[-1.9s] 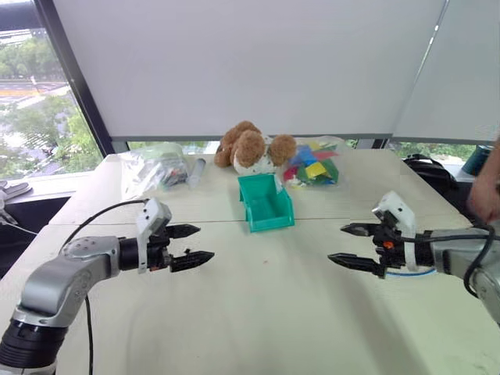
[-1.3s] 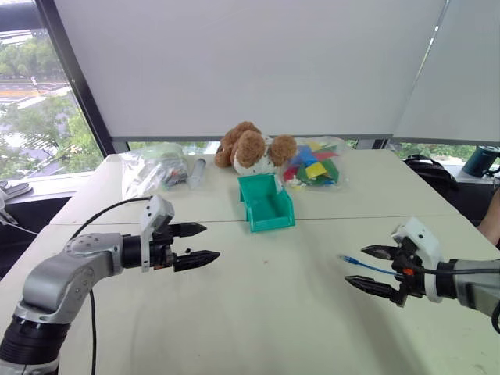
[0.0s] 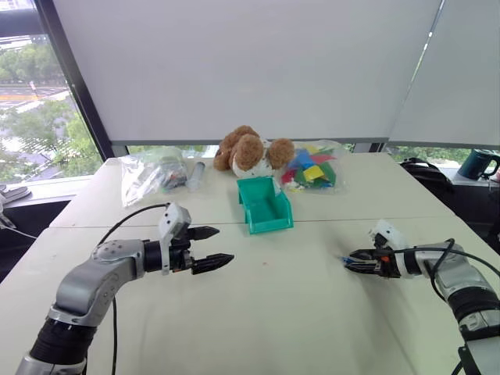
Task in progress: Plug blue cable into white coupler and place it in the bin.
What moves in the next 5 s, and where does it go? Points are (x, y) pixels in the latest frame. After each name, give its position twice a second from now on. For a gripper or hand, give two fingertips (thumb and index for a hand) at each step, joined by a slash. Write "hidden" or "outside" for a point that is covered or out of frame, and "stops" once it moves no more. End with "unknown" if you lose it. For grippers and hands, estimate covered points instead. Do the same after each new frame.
blue cable: (388, 271) (341, 276) (284, 283) (284, 284) (287, 277) (302, 246) (309, 235) (315, 222) (306, 215) (293, 213) (290, 210)
left gripper: (220, 230)/(234, 256) (225, 236)/(238, 264) (236, 256)/(244, 289) (242, 277)/(244, 309) (248, 280)/(249, 291) (258, 261)/(259, 267) (264, 250)/(264, 257) (265, 248)/(266, 254) (238, 237)/(247, 261) (189, 234)/(206, 258) (171, 239)/(191, 258)
right gripper: (349, 255)/(344, 266) (302, 268)/(301, 274) (253, 278)/(253, 291) (281, 261)/(278, 297) (293, 267)/(283, 301) (285, 271)/(270, 288) (263, 251)/(259, 257) (264, 246)/(262, 250) (259, 247)/(258, 249) (249, 253)/(247, 255) (245, 252)/(243, 254)

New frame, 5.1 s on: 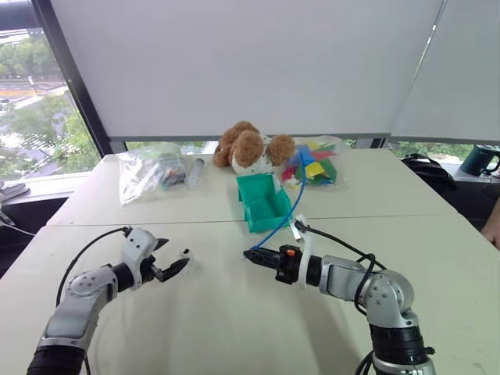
blue cable: (290, 209) (293, 199) (297, 187) (270, 207) (248, 235) (245, 241) (239, 244) (232, 247) (230, 247) stops
white coupler: (187, 254) (202, 256) (220, 259) (246, 273) (257, 281) (259, 282) (260, 283) (257, 285) (253, 288) (249, 291) (248, 292)
left gripper: (169, 240)/(190, 259) (198, 246)/(210, 259) (232, 256)/(235, 264) (260, 274)/(261, 283) (270, 281)/(272, 291) (271, 282)/(273, 291) (272, 282)/(275, 292) (269, 284)/(271, 293) (265, 287)/(268, 296) (262, 289)/(264, 299) (260, 291)/(263, 300)
right gripper: (245, 252)/(243, 254) (250, 246)/(249, 249) (259, 241)/(257, 245) (258, 252)/(258, 258) (254, 271)/(255, 277) (255, 271)/(256, 278) (256, 273)/(257, 280) (253, 274)/(254, 281) (250, 277)/(250, 284) (246, 280)/(247, 287) (244, 281)/(245, 288)

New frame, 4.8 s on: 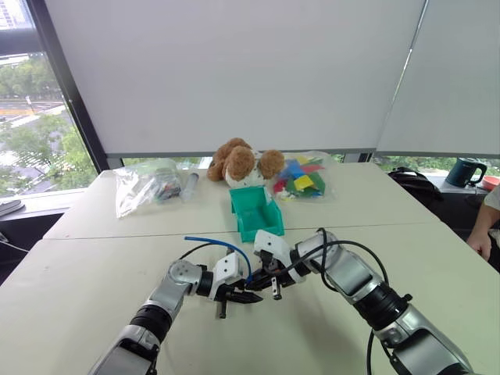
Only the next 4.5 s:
blue cable: (228, 246) (227, 247) (231, 248) (233, 246) (232, 249) (231, 244) (230, 246) (227, 244) (253, 138) (240, 184)
white coupler: (248, 291) (246, 293) (252, 292) (256, 288) (257, 286) (257, 285) (256, 285) (254, 284) (261, 199) (273, 214)
left gripper: (261, 290)/(263, 299) (259, 292)/(261, 301) (264, 292)/(266, 302) (269, 288)/(271, 297) (270, 286)/(272, 295) (270, 285)/(272, 294) (269, 285)/(271, 294) (259, 273)/(261, 310) (215, 241)/(227, 266) (205, 237)/(221, 259)
right gripper: (245, 280)/(245, 288) (243, 282)/(244, 289) (249, 275)/(250, 293) (257, 276)/(253, 297) (253, 274)/(249, 296) (251, 273)/(249, 285) (250, 275)/(251, 280) (248, 274)/(248, 280) (262, 184)/(260, 189) (261, 197)/(258, 201)
human hand: (480, 253)/(485, 262) (479, 255)/(485, 264) (490, 255)/(495, 263) outside outside outside (493, 250)/(498, 258) (490, 248)/(496, 257) outside outside

